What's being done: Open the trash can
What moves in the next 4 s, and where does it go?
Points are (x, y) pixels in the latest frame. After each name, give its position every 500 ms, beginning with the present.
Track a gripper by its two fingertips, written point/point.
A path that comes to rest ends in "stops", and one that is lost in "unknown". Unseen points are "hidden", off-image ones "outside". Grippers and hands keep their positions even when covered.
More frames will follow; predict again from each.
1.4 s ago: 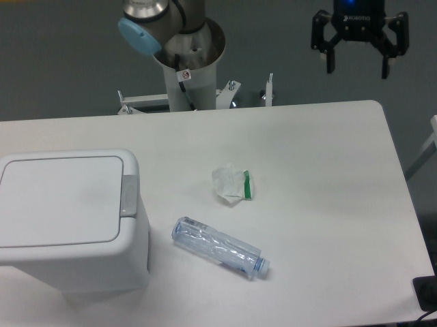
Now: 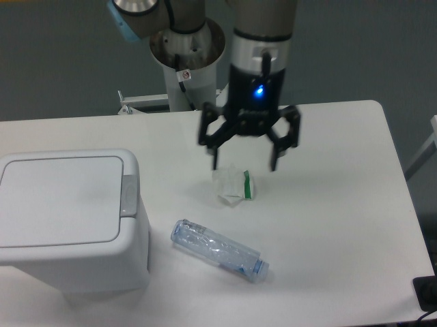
white trash can lid: (60, 201) (60, 201) (60, 201) (60, 201) (60, 201) (60, 201) (54, 199) (7, 188) (7, 191)
gripper: (268, 168)/(214, 168) (212, 190)/(159, 185) (196, 191)/(145, 186) (189, 197)/(138, 192) (187, 199)/(136, 194) (187, 201)/(137, 196) (186, 201)/(135, 196) (187, 203)/(136, 198) (273, 180)/(216, 183)

